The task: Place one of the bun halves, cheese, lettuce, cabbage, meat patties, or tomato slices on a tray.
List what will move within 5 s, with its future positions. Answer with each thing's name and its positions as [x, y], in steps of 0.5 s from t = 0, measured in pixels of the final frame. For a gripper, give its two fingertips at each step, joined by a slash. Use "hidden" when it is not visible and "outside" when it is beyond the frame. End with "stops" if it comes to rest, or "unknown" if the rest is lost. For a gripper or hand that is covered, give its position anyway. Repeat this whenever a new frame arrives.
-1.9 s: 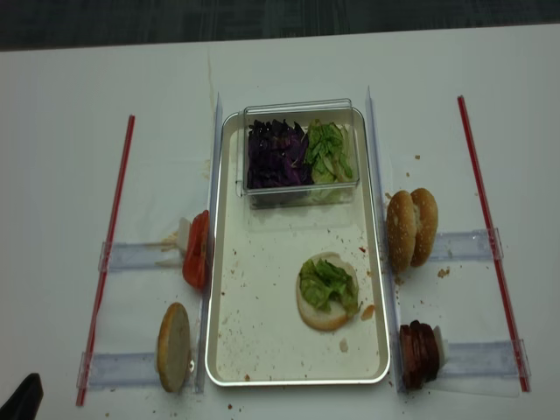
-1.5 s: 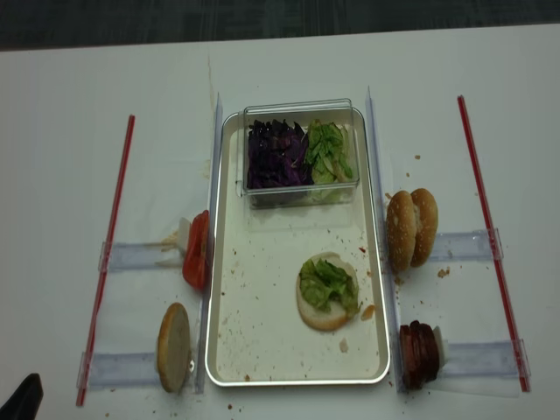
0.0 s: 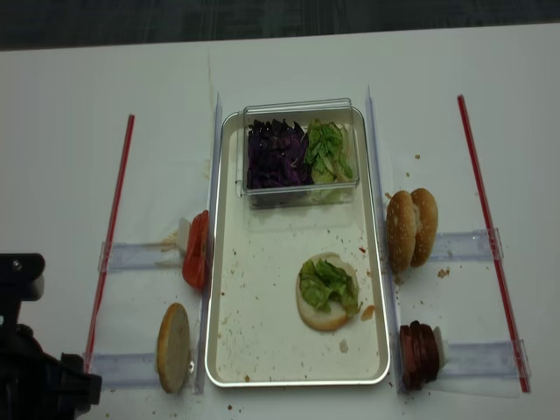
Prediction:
red tomato slice: [202, 249] [202, 249] [202, 249] [202, 249] [202, 249] [202, 249] [202, 249] [202, 249] [201, 249] [203, 244] [208, 232]
robot's left gripper: outside/[37, 394] outside/[46, 346] [18, 253]/[68, 252] [35, 230]/[83, 230] [149, 240]/[194, 248] [181, 242]/[224, 251] [188, 251]/[223, 259] [188, 253]/[216, 260] [190, 252]/[197, 254] [190, 247]/[193, 248] [202, 232]/[204, 232]

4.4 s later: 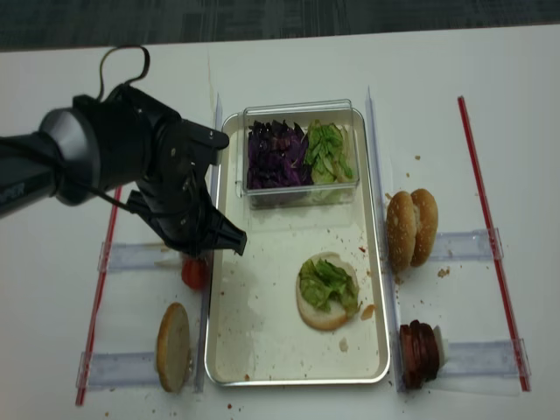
red tomato slice: [201, 248] [206, 235] [269, 227] [313, 231] [325, 255] [330, 276] [331, 280] [331, 281] stops
robot's left gripper: [191, 252]/[194, 253] [189, 227]/[192, 227] [294, 241]/[296, 241] [350, 235]/[352, 235] [376, 262]/[378, 262] [369, 273]/[370, 273] [369, 279]/[371, 279] [364, 278]/[375, 277] [355, 279]/[386, 276] [339, 266]/[369, 261] [335, 251]/[366, 246]

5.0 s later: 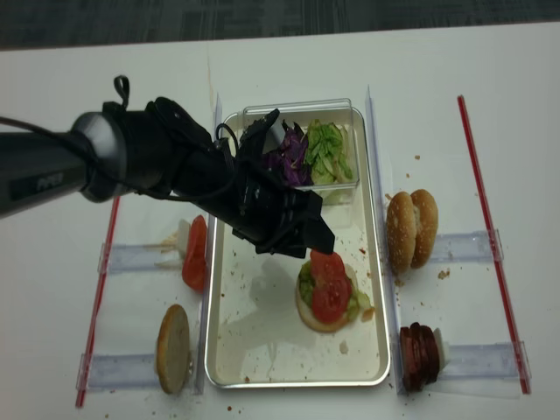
robot's left gripper: [335, 254]/[365, 249] [348, 218]/[381, 216] [275, 249]/[308, 257] [177, 244]/[210, 261] [156, 239]/[190, 254] [56, 223]/[95, 227] [23, 234]/[64, 236] outside/[37, 298] outside/[2, 353] outside outside

